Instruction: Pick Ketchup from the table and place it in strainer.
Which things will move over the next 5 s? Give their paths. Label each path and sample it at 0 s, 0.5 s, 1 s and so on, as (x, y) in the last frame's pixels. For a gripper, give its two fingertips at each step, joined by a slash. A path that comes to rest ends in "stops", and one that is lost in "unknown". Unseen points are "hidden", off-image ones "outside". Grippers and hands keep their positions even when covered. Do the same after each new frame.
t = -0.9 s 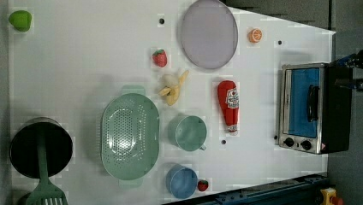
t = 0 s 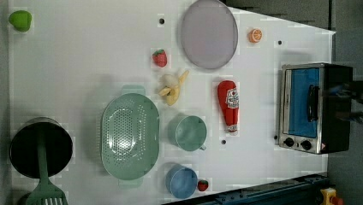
red ketchup bottle: (229, 104) (229, 104) (229, 104) (229, 104) (229, 104) (248, 104) (283, 100) (235, 114) (180, 129) (140, 138) (131, 135)
black robot gripper: (323, 92)/(337, 116) (270, 99)/(284, 103) (242, 100)/(256, 100) (226, 102)/(241, 102) (220, 105)/(235, 105) (238, 105)/(254, 105) (269, 99)/(287, 101) (220, 114)/(238, 117) (164, 131)/(181, 134) (128, 139)/(144, 142) (126, 132)/(139, 133)

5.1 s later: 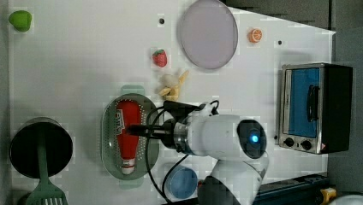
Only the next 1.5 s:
black robot gripper: (125, 130)/(138, 131) (182, 113)/(195, 116) (269, 89)/(286, 111) (335, 76)/(348, 104)

